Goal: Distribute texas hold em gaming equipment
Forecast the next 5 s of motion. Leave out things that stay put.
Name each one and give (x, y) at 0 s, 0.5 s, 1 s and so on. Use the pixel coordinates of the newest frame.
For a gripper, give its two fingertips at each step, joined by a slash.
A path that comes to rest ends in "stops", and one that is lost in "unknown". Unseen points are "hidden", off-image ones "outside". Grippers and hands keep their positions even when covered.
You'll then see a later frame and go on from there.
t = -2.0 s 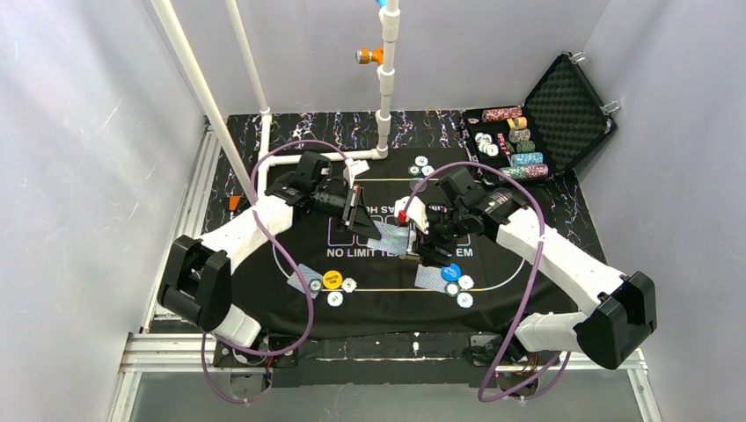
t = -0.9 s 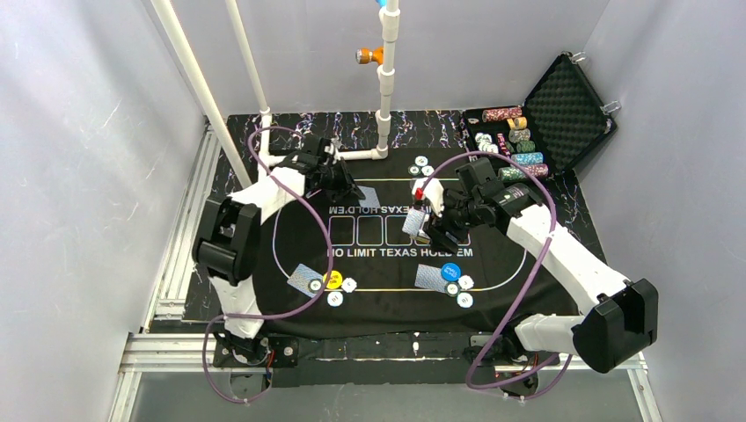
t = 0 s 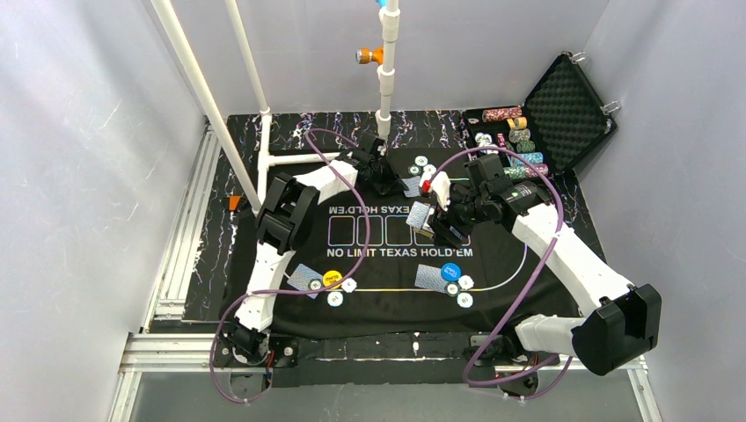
blue-backed playing card: (418, 215) (414, 221) (410, 228) (408, 233) (406, 232) (403, 229) (401, 228) (393, 218) (382, 202) (374, 223) (393, 255)
deck of blue-backed cards: (421, 217) (417, 224) (413, 230) (410, 235) (410, 235) (410, 233) (410, 233) (410, 232) (409, 229) (408, 223) (408, 222)
left gripper: (407, 187)/(403, 190) (403, 196)/(398, 200) (399, 206)/(393, 209) (405, 224)/(399, 227) (407, 230)/(401, 232) (401, 225)/(398, 226) (395, 225)/(393, 225) (384, 215)/(381, 215) (372, 199)/(369, 198) (366, 219)/(364, 220) (384, 250)/(382, 252)
right gripper: (429, 209)/(423, 231) (425, 215)/(420, 238) (421, 221)/(417, 245) (418, 225)/(415, 249) (418, 226)/(415, 249) (418, 224)/(415, 247) (418, 223)/(415, 247) (419, 222)/(415, 247) (420, 220)/(416, 245) (420, 214)/(415, 239) (420, 214)/(415, 238)

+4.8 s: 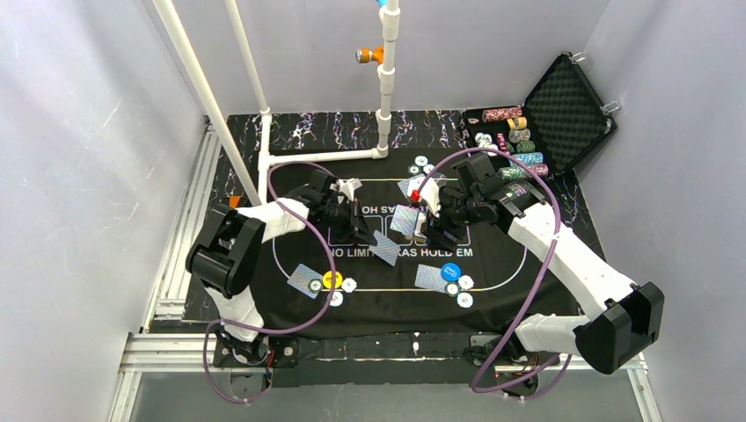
blue-backed playing card: (385, 247) (405, 267) (423, 275) stops
blue-backed playing card: (404, 219) (404, 220) (404, 220) (404, 220) (406, 226) (405, 231) (403, 233) (404, 233) (404, 233) (404, 235) (394, 230)
deck of blue-backed cards: (408, 222) (408, 223) (408, 223) (408, 223) (409, 229) (409, 233) stops
left gripper: (377, 242)/(374, 244) (396, 263)/(393, 264) (415, 269)/(411, 271) (415, 271)/(403, 277) (388, 235)/(384, 244) (386, 224)/(383, 231) (401, 237)/(396, 238) (389, 227)/(386, 231) (399, 225)/(394, 230) (407, 236)/(402, 237) (396, 233)/(393, 232)
right gripper: (420, 213)/(415, 238) (420, 214)/(415, 239) (420, 215)/(415, 239) (421, 215)/(416, 239) (422, 220)/(417, 244) (421, 224)/(417, 249) stops

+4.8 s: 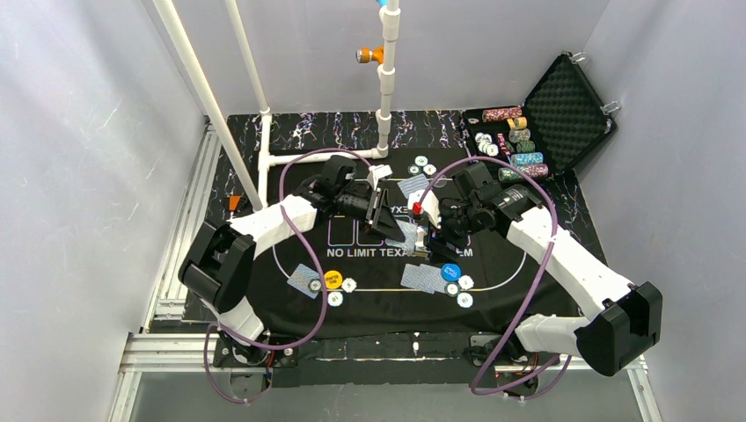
blue-backed playing card: (401, 235) (383, 220) (364, 205) (338, 221) (314, 257) (309, 268) (304, 278) stops
white and green poker chip: (315, 284) (315, 284) (315, 284) (315, 284) (316, 287) (318, 292) (319, 298) stops
left gripper: (404, 239)/(401, 238) (382, 224)/(380, 222) (360, 209)/(358, 207) (331, 218)/(329, 217) (307, 246)/(305, 247) (303, 259)/(300, 260) (300, 270)/(296, 272) (323, 258)/(314, 260) (362, 225)/(352, 229) (394, 226)/(387, 229) (395, 233)/(392, 232)

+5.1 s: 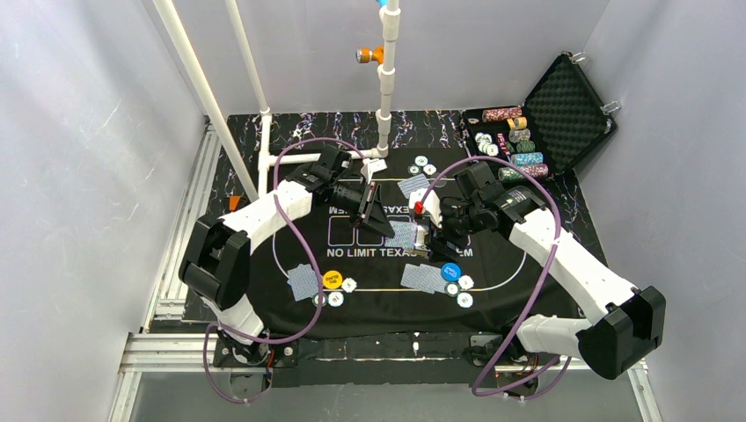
blue-backed playing card: (400, 234) (387, 217) (379, 200) (380, 185) (387, 182) (399, 179) (407, 177) stops
blue-backed playing card: hidden hidden (416, 229) (426, 217) (428, 213) (428, 213) (425, 215) (420, 220) (414, 225) (407, 230) (402, 233)
deck of blue-backed cards: (409, 237) (413, 236) (420, 230) (430, 219) (431, 216) (431, 216) (429, 218) (424, 222) (419, 227) (413, 232) (410, 235)
left gripper: (394, 234)/(392, 233) (379, 217)/(376, 216) (370, 200)/(367, 199) (373, 185)/(371, 187) (380, 183)/(377, 184) (392, 179)/(388, 183) (396, 181)/(391, 187) (385, 190)/(381, 197) (375, 199)/(371, 207) (396, 220)/(389, 224) (402, 232)/(397, 232)
right gripper: (420, 226)/(417, 252) (421, 225)/(418, 251) (427, 220)/(422, 245) (437, 210)/(431, 233) (438, 206)/(432, 231) (438, 206)/(432, 231) (436, 208)/(431, 233) (431, 212)/(426, 237) (426, 217)/(422, 241) (420, 221)/(417, 246) (417, 224)/(414, 249)

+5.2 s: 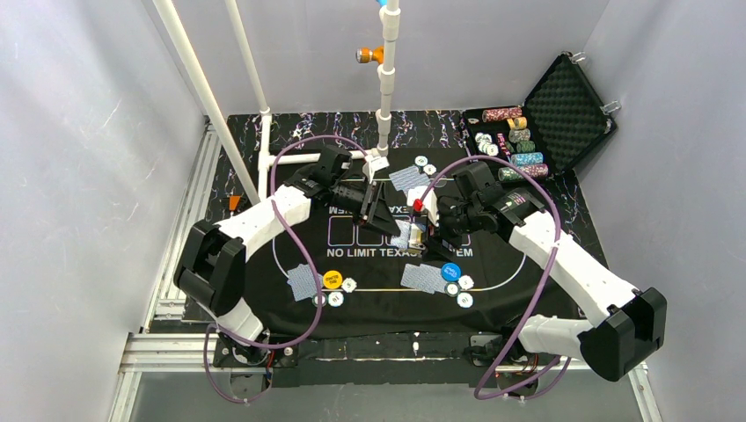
blue-backed playing card: (401, 234) (399, 234) (397, 233) (394, 229) (392, 229) (393, 230) (393, 230) (376, 219) (341, 205) (337, 214) (336, 225)
left gripper: (400, 233)/(396, 233) (401, 233)/(397, 233) (395, 230)/(392, 230) (383, 222)/(380, 223) (381, 224)/(379, 224) (386, 230)/(383, 228) (386, 233)/(384, 231) (364, 215)/(361, 214) (330, 205)/(327, 207) (333, 216)/(329, 218) (338, 228)/(335, 231)

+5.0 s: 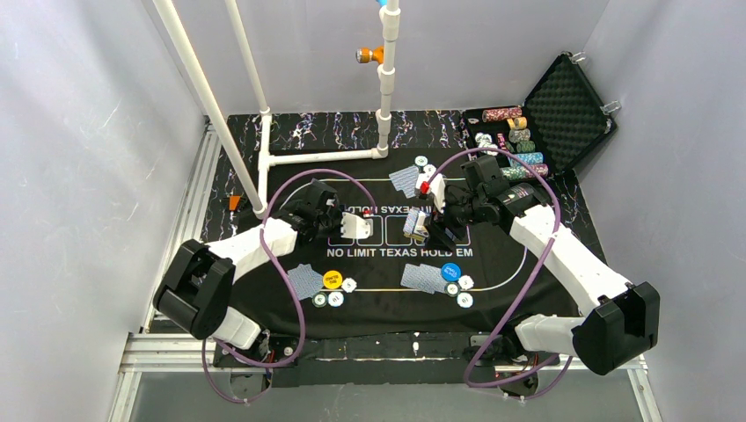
blue-backed playing card: (411, 222) (411, 222) (411, 222) (411, 222) (410, 225) (408, 229) (406, 229) (405, 226) (401, 223) (382, 210) (364, 220)
left gripper: (338, 228)/(335, 231) (346, 225)/(337, 233) (354, 222)/(339, 235) (362, 219)/(341, 237) (391, 221)/(376, 232) (413, 227)/(405, 229) (409, 231)/(405, 231) (406, 225)/(403, 225) (399, 225)/(395, 224) (375, 210)/(373, 209) (356, 218)/(352, 220)

